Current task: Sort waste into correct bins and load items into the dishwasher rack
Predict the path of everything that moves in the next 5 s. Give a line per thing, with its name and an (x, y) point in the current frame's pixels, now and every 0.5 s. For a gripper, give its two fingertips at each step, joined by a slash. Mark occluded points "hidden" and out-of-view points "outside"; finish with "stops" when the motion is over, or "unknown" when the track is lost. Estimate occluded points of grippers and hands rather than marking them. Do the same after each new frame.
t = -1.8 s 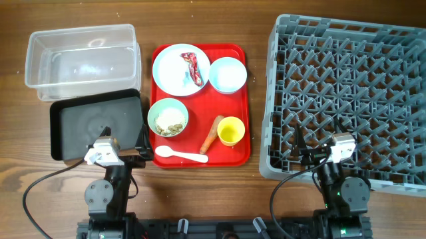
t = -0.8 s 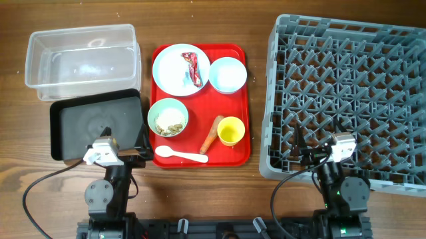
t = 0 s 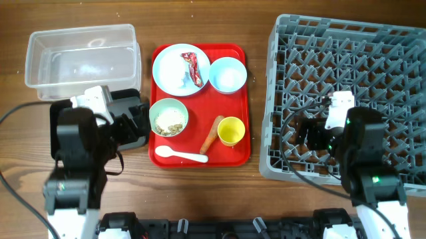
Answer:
yellow cup: (231, 131) (231, 131) (231, 131) (227, 113) (228, 84) (243, 79) (267, 89) (318, 100) (369, 112) (383, 122) (381, 125)
carrot: (212, 134) (212, 134) (212, 134) (213, 135) (221, 139) (229, 143) stops
robot's left gripper: (114, 114)/(146, 105) (134, 108)/(164, 100) (216, 123)/(236, 126) (225, 132)/(225, 132) (209, 77)/(209, 77) (244, 89)/(244, 89) (246, 92)/(247, 91) (193, 116)/(209, 107) (138, 105)/(160, 96) stops
robot's right gripper: (296, 118)/(331, 115) (301, 114)/(335, 119) (306, 116)/(340, 126) (304, 118)/(338, 128) (269, 98)/(295, 91) (255, 103)/(269, 82) (256, 102)/(264, 87) (269, 96)/(285, 92) (380, 96)/(400, 111) (382, 115)/(399, 131) (369, 91)/(389, 109)

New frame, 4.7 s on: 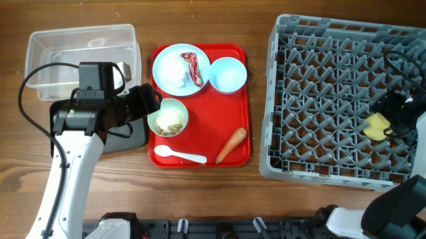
light blue bowl: (228, 75) (228, 75) (228, 75) (226, 76) (224, 76) (274, 60) (358, 33) (398, 52) (401, 58) (400, 59) (393, 59)
robot's right gripper: (377, 110)/(401, 132) (343, 75)/(364, 86) (247, 63)/(270, 59) (240, 68)/(255, 69) (242, 76)/(243, 76) (254, 61)/(254, 61) (358, 26)/(359, 26) (412, 58)/(413, 58) (401, 60)/(402, 60) (411, 63)/(411, 63) (397, 63)/(397, 63)

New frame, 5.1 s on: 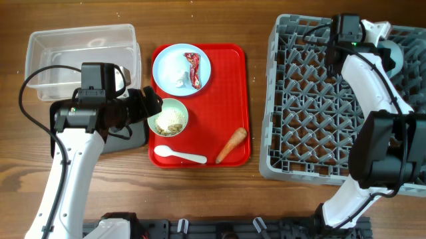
red wrapper: (194, 69) (194, 69) (194, 69) (194, 69) (194, 69) (194, 69) (194, 69) (191, 69) (188, 70) (184, 70) (180, 69)
robot's left gripper: (133, 114)/(161, 101) (132, 114)/(161, 101) (133, 105)/(162, 93) (151, 71)/(183, 65) (159, 74)/(188, 69) (162, 75)/(189, 70) (169, 77)/(191, 74) (170, 79)/(190, 76) (169, 75)/(190, 72) (165, 77)/(184, 75) (167, 75)/(179, 73)
robot's right gripper: (394, 66)/(394, 66) (366, 87)/(376, 86) (294, 68)/(317, 69) (276, 77)/(297, 77) (276, 79)/(297, 79) stops

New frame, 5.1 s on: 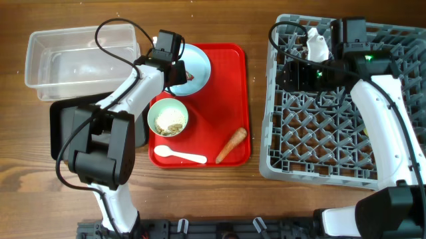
red wrapper: (180, 68) (179, 68) (178, 68) (176, 68) (176, 68) (176, 69) (176, 70) hidden (105, 65) (102, 70) (101, 70)
robot's left gripper: (167, 76)/(179, 74) (163, 77)/(181, 76) (169, 78)/(177, 77) (160, 58)/(160, 58) (94, 49)/(108, 42) (147, 48)/(166, 44) (164, 72)/(182, 70) (171, 61)/(171, 61) (98, 50)/(112, 43) (133, 82)/(151, 76) (181, 110)/(199, 108)

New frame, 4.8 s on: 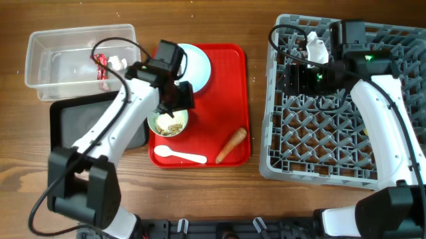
green bowl: (168, 118) (168, 118) (165, 121) (147, 117) (128, 113) (112, 109) (107, 105) (106, 106) (104, 106) (136, 110) (190, 116)
rice and food scraps: (170, 122) (170, 122) (168, 127) (147, 128) (126, 129) (109, 130) stops
robot's left gripper: (172, 106)/(191, 103) (186, 119)/(198, 118) (186, 122)/(186, 122) (153, 104)/(153, 104) (124, 100)/(124, 100) (116, 98)/(116, 98) (108, 97)/(108, 97) (105, 96)/(105, 96) (104, 98)/(104, 98) (108, 99)/(108, 99) (205, 114)/(205, 114)

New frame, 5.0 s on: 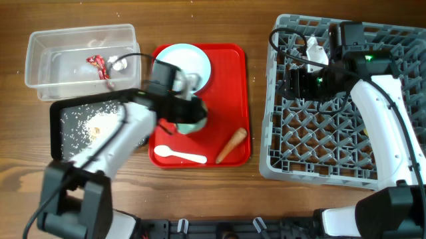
green bowl: (190, 116) (199, 116) (206, 118) (206, 113) (264, 54) (373, 21) (363, 30) (346, 36) (334, 40) (325, 42) (325, 42)
robot's left gripper: (205, 114)/(205, 114) (195, 117)/(218, 119) (113, 125)/(142, 110) stops
robot's right gripper: (278, 91)/(299, 92) (273, 84)/(300, 85) (220, 99)/(244, 93) (221, 114)/(225, 114) (290, 51)/(290, 51) (411, 13)/(411, 13) (371, 36)/(371, 36) (341, 54)/(344, 53) (308, 46)/(328, 45) (196, 62)/(214, 60) (198, 76)/(211, 79)

